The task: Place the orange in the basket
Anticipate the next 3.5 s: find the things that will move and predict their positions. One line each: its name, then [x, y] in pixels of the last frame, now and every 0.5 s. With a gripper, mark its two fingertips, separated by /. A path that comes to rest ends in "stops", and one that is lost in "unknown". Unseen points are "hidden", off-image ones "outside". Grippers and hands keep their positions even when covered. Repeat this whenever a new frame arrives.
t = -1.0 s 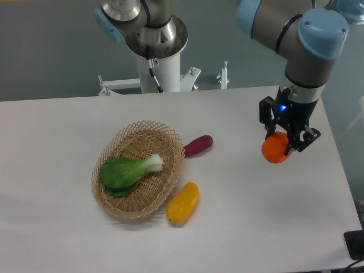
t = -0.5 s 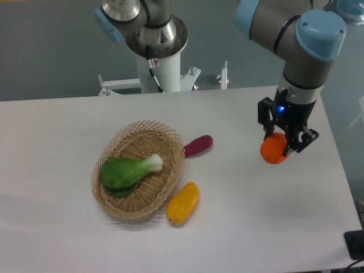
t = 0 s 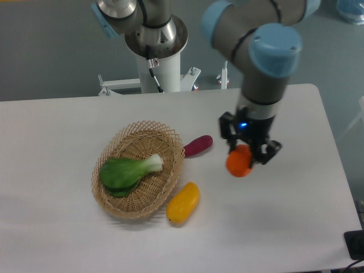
orange: [240, 161] [153, 178] [124, 188] [116, 193] [131, 197] [150, 187] [154, 183] [156, 183]
gripper: [256, 164]/[240, 153] [162, 179]/[146, 172] [127, 192]/[112, 185] [123, 194]/[108, 188] [130, 198]/[105, 188] [142, 198]/[111, 187] [167, 200]/[132, 190] [189, 183]/[157, 166]

